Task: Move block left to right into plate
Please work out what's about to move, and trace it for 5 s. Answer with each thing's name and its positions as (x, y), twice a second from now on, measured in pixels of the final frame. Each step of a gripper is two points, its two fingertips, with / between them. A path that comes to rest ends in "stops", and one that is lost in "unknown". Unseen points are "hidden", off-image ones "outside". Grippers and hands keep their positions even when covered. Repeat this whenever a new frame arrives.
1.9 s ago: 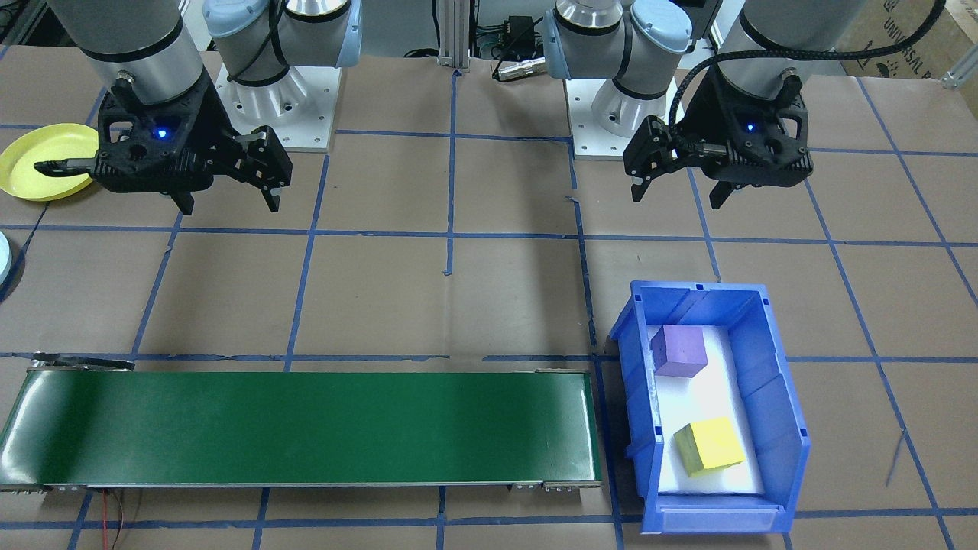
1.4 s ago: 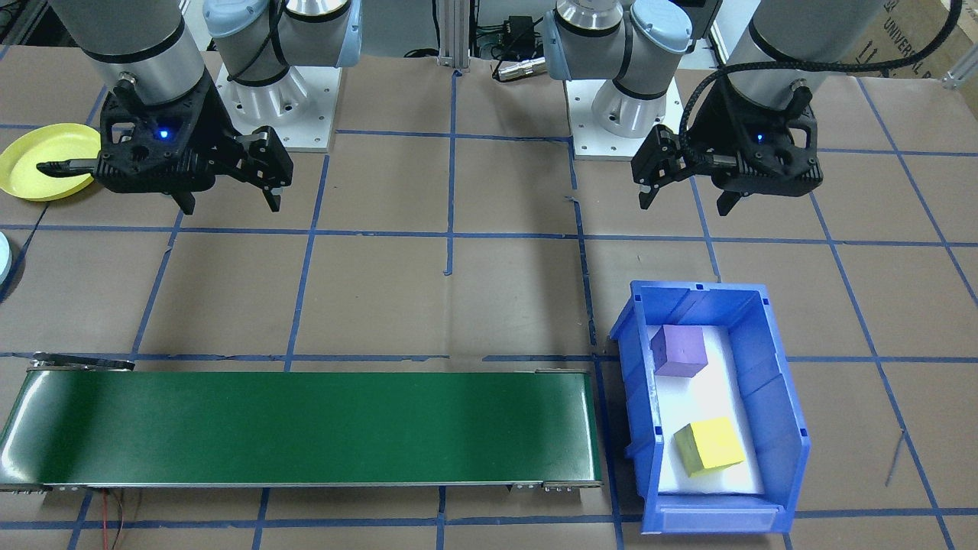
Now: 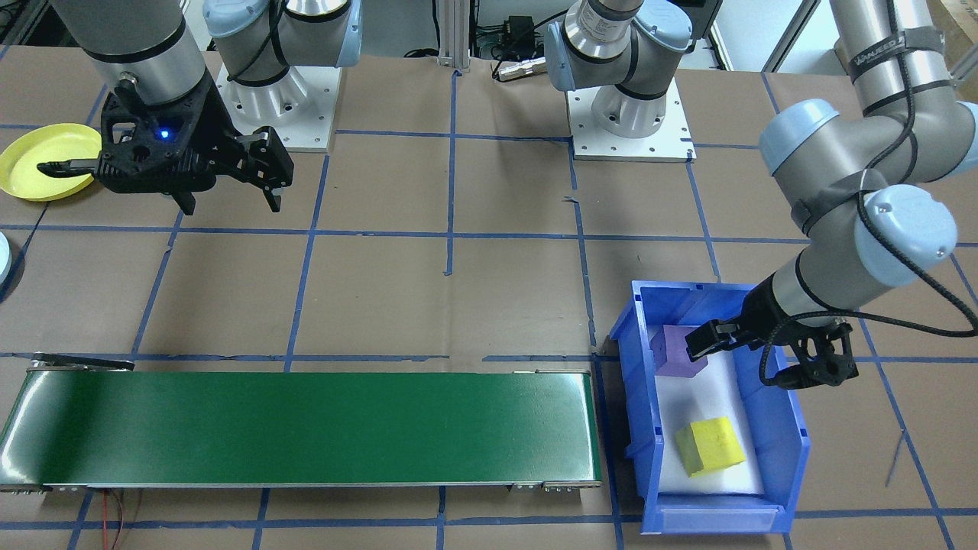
purple block: (680, 350) (680, 350) (680, 350) (680, 350) (689, 350) (698, 351) (659, 347) (573, 342) (543, 373) (513, 403) (486, 416)
left gripper: (190, 214)/(277, 211) (191, 214)/(278, 211) (190, 214)/(277, 211) (190, 214)/(275, 211) (188, 214)/(274, 211) (186, 214)/(273, 212) (182, 214)/(269, 213) (175, 216)/(262, 214) (169, 217)/(256, 215) (163, 218)/(250, 216) (143, 248)/(233, 241)
right gripper: (691, 354)/(776, 382) (674, 361)/(749, 387) (662, 351)/(728, 378) (650, 340)/(708, 367) (665, 337)/(718, 354) (681, 334)/(728, 341) (646, 327)/(692, 330) (565, 318)/(613, 323) (573, 334)/(633, 346) (582, 351)/(652, 370) (605, 378)/(681, 399)

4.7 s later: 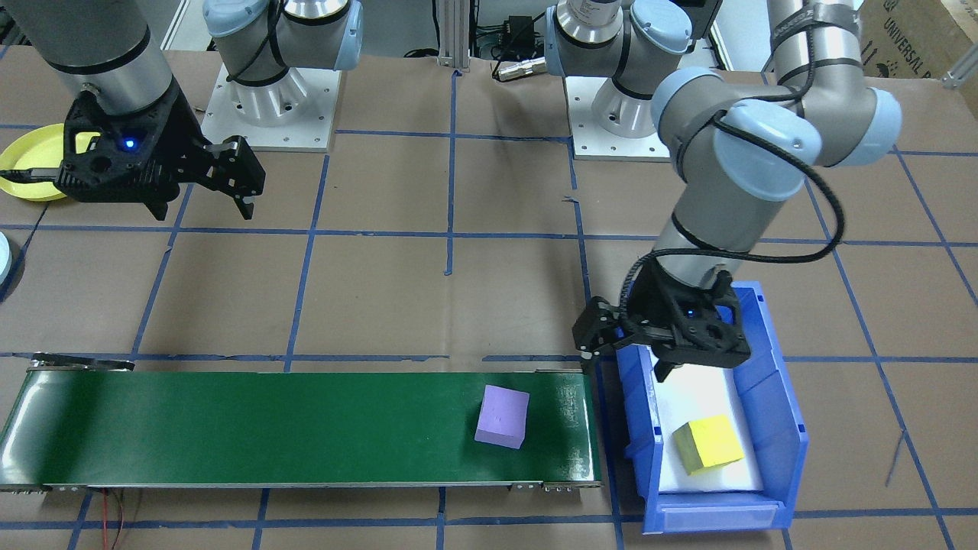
purple block: (501, 416) (477, 416) (452, 417) (427, 417) (402, 417) (378, 417) (353, 417) (329, 417) (305, 417) (283, 417) (262, 417)
yellow block: (709, 446) (709, 446) (709, 446) (709, 446) (680, 430) (649, 414) (619, 402) (590, 413) (560, 423) (538, 425) (518, 424)
left gripper: (160, 218)/(248, 217) (131, 267)/(223, 257) (101, 316)/(198, 297) (71, 365)/(174, 338) (70, 391)/(178, 364) (70, 417)/(184, 389) (71, 437)/(190, 410) (74, 440)/(198, 414) (77, 442)/(206, 418) (80, 444)/(211, 419) (82, 445)/(216, 421)
right gripper: (585, 357)/(660, 379) (618, 392)/(694, 412) (651, 426)/(729, 445) (683, 460)/(763, 478) (657, 442)/(730, 450) (628, 421)/(695, 419) (601, 405)/(662, 395) (579, 408)/(641, 402) (558, 410)/(620, 408) (567, 363)/(634, 361) (589, 295)/(662, 292)

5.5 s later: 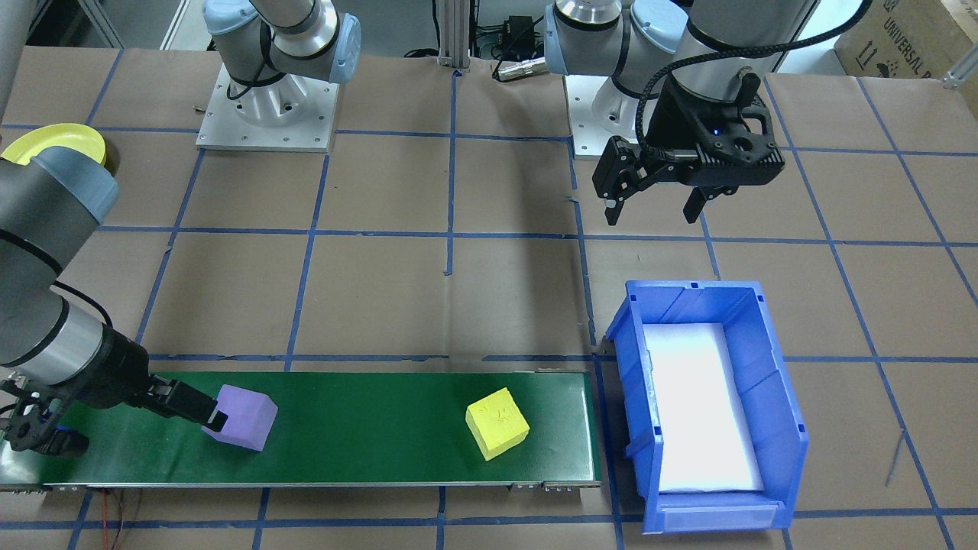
purple block: (240, 417) (182, 413) (124, 408) (80, 405) hidden hidden hidden hidden hidden hidden hidden
yellow block: (497, 423) (467, 423) (438, 423) (410, 423) (386, 423) (362, 423) (337, 423) (309, 423) (285, 423) (257, 423) (210, 423)
left gripper: (84, 446)/(222, 422) (69, 428)/(178, 416) (54, 411)/(135, 411) (43, 397)/(102, 406) outside outside outside outside outside (186, 395)/(260, 384) (155, 409)/(225, 400)

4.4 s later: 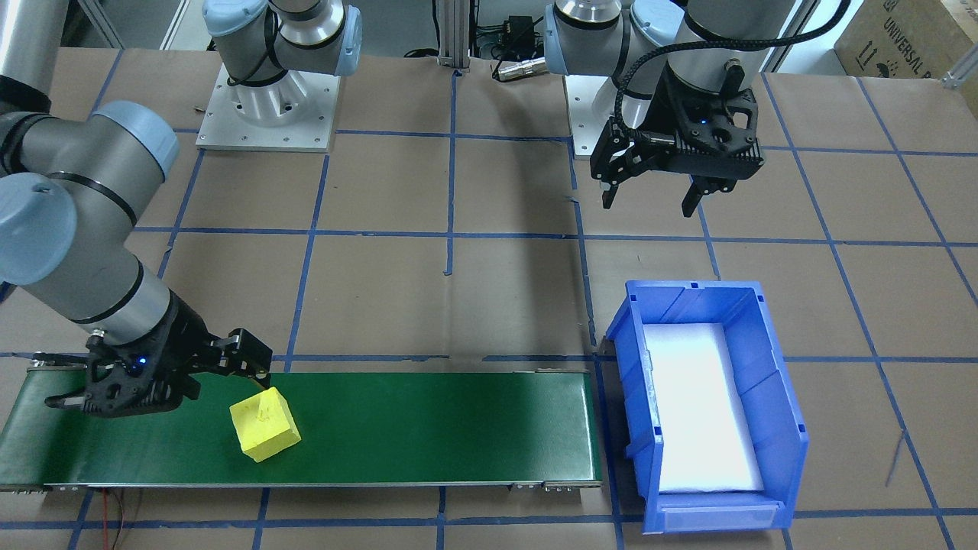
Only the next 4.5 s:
yellow block: (264, 423) (217, 423) (170, 423) (103, 331) (31, 214) (8, 162) (21, 158) (26, 154) stops
left gripper: (191, 393)/(266, 382) (160, 406)/(231, 397) (129, 420)/(195, 412) outside outside outside (0, 147)/(18, 139) (2, 138)/(31, 136) (5, 123)/(51, 131) (109, 121)/(182, 137)

